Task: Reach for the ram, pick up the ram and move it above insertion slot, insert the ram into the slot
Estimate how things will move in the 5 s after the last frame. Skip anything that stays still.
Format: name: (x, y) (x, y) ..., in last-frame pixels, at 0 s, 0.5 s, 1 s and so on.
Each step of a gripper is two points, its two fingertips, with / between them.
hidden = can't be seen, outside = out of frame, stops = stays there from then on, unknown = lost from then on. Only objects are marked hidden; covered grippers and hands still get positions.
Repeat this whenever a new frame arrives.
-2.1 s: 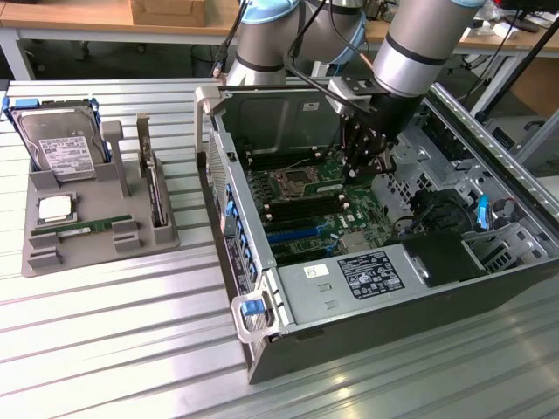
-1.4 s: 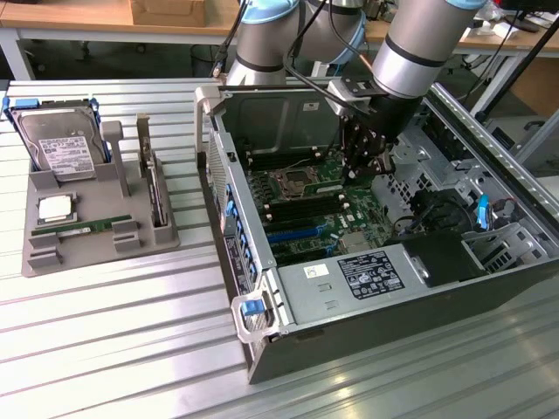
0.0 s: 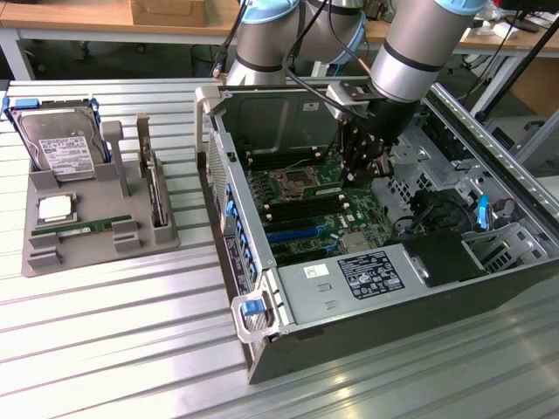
green RAM stick: (336, 189) (336, 189) (336, 190) (336, 190) (336, 191) (335, 192) (335, 193) (335, 193) (333, 195) (330, 196) (323, 197)
gripper: (344, 184)/(345, 185) (344, 184)/(344, 185) (343, 185)/(344, 186) (343, 186)/(344, 187) (343, 186)/(343, 187) (342, 187)/(343, 188) (342, 188)/(343, 189) (342, 189)/(342, 190) (341, 190)/(342, 191) (337, 191)/(337, 192) (329, 193)/(329, 194)

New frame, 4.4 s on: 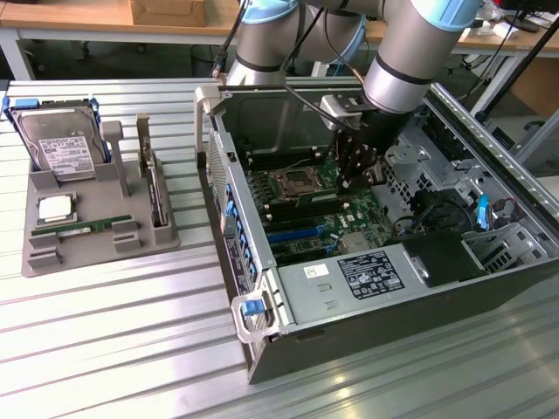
green RAM stick: (332, 196) (324, 197) (318, 199) (314, 202) (311, 204) stops
gripper: (339, 191)/(339, 192) (330, 193)/(331, 194) (326, 195)/(327, 196) (323, 197)/(323, 198) (319, 199)/(319, 200) stops

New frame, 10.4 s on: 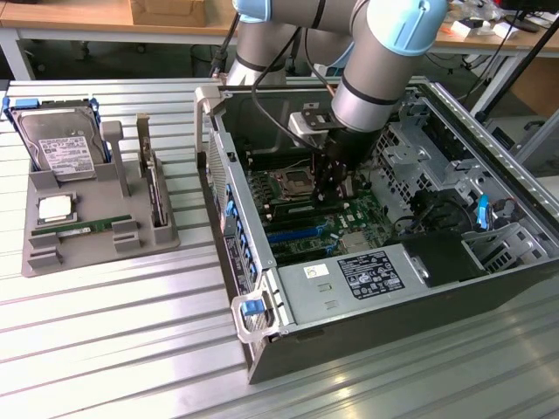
gripper: (315, 204)/(316, 205) (315, 204)/(315, 205) (315, 203)/(316, 206) (315, 202)/(317, 206) (316, 198)/(318, 201) (325, 199)/(325, 199) (350, 196)/(350, 196) (369, 188)/(369, 188) stops

